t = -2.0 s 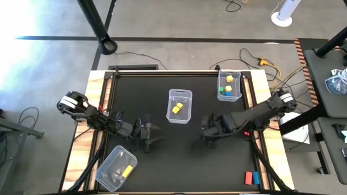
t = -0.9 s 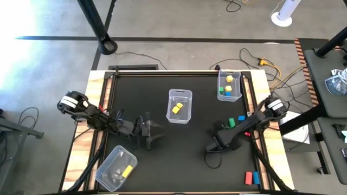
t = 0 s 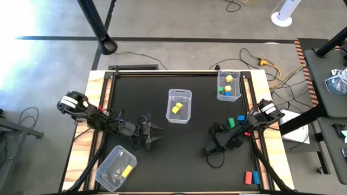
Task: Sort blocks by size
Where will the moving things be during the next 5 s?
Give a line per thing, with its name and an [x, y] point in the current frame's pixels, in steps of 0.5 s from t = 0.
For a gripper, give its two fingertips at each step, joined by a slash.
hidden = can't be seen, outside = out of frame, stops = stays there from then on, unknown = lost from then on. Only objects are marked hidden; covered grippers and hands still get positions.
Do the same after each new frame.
right gripper: [219, 131]/[222, 135] [204, 129]/[208, 133] [197, 120]/[199, 126] [189, 111]/[190, 119] [182, 102]/[182, 112] [199, 105]/[199, 115] [218, 112]/[219, 122] [231, 115]/[233, 124] [237, 114]/[238, 124] [239, 114]/[239, 123] [240, 114]/[240, 122]

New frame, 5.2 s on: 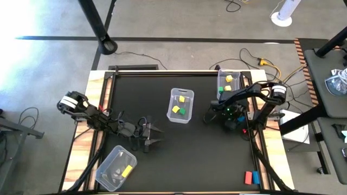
blue cube: [241, 118] [241, 118] hidden hidden hidden [179, 106] hidden hidden hidden hidden [181, 105]
green cylinder: hidden hidden [229, 125] [224, 128] [218, 131] [211, 134] [207, 137] [201, 140] [198, 142] hidden hidden
right gripper: [240, 115]/[240, 121] [240, 115]/[240, 121] [232, 112]/[232, 117] [225, 110]/[225, 116] [216, 108]/[216, 113] [186, 104]/[187, 110] [181, 102]/[180, 108] [181, 101]/[180, 108] [183, 103]/[182, 112] [189, 123]/[194, 132] [194, 139]/[201, 147]

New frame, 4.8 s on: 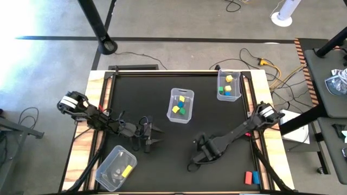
green cylinder: hidden hidden hidden hidden [176, 151] [176, 150] [176, 150] [168, 145] [157, 155] hidden hidden
left gripper: [164, 132]/[164, 140] [165, 133]/[165, 141] [165, 134]/[165, 143] [168, 137]/[166, 147] [173, 142]/[168, 154] [174, 143]/[169, 154] [174, 144]/[171, 153] [167, 141]/[165, 149] [157, 151]/[156, 159] [144, 163]/[142, 170] [128, 168]/[125, 174]
right gripper: [194, 138]/[202, 147] [194, 139]/[201, 147] [193, 140]/[199, 146] [188, 144]/[190, 149] [178, 148]/[175, 155] [178, 148]/[175, 155] [178, 148]/[175, 155] [180, 147]/[175, 158] [183, 146]/[177, 158] [184, 143]/[178, 155] [182, 139]/[177, 152]

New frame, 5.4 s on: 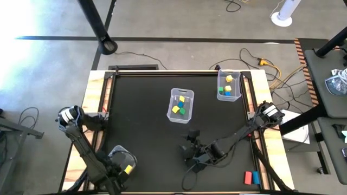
green cylinder: hidden hidden hidden [109, 178] [111, 178] [113, 177] [116, 178] [117, 180] [119, 179] [119, 176] [119, 174]
yellow cylinder: [127, 171] hidden hidden hidden hidden hidden hidden hidden [128, 165] [117, 167] [107, 169]
left gripper: [115, 171]/[111, 176] [114, 172]/[109, 176] [112, 172]/[108, 176] [112, 173]/[108, 176] [114, 172]/[109, 175] [116, 171]/[111, 174] [121, 169]/[114, 171] [122, 157]/[127, 167] [128, 153]/[130, 163] [125, 154]/[128, 163] [123, 155]/[125, 164]
right gripper: [181, 136]/[176, 149] [182, 138]/[177, 151] [183, 141]/[178, 153] [184, 143]/[179, 155] [185, 142]/[179, 154] [186, 141]/[180, 153] [198, 139]/[193, 150] [212, 153]/[209, 165] [237, 171]/[233, 178] [245, 174]/[239, 179] [252, 178]/[245, 180]

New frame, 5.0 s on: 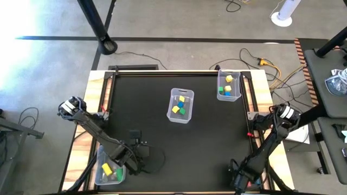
red cylinder: [248, 180] [249, 180] hidden [179, 168] [174, 161] [173, 162] [168, 162] [131, 166] hidden hidden hidden
left gripper: [123, 155]/[125, 164] [129, 155]/[131, 165] [152, 151]/[150, 162] [163, 150]/[158, 162] [176, 153]/[175, 167] [174, 158]/[174, 165] [169, 158]/[168, 166] [129, 160]/[129, 167] [115, 151]/[119, 157] [115, 149]/[121, 155] [115, 146]/[125, 153]
right gripper: [252, 178]/[245, 180] [246, 176]/[239, 179] [214, 164]/[211, 171] [179, 164]/[178, 172] [173, 158]/[173, 166] [173, 157]/[173, 166] [173, 154]/[173, 168] [176, 155]/[175, 170] [180, 155]/[179, 170] [205, 159]/[202, 171] [237, 169]/[231, 177]

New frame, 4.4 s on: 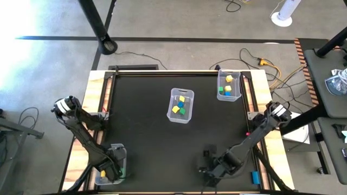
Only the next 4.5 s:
blue cylinder: [255, 178] [255, 178] [255, 178] [255, 182] [252, 188] [253, 188] [254, 187] [254, 187] [236, 175] [208, 159]
left gripper: [114, 150]/[120, 155] [115, 147]/[124, 153] [118, 142]/[131, 147] [131, 141]/[140, 150] [138, 140]/[145, 152] [138, 141]/[145, 152] [138, 141]/[145, 152] stops
right gripper: [199, 157]/[197, 170] [231, 167]/[225, 176] [256, 175]/[249, 181] [256, 178]/[249, 183] [254, 182]/[247, 187] [252, 183]/[247, 189] [251, 183]/[248, 190] [252, 183]/[249, 189] [236, 171]/[232, 178] [208, 155]/[205, 161]

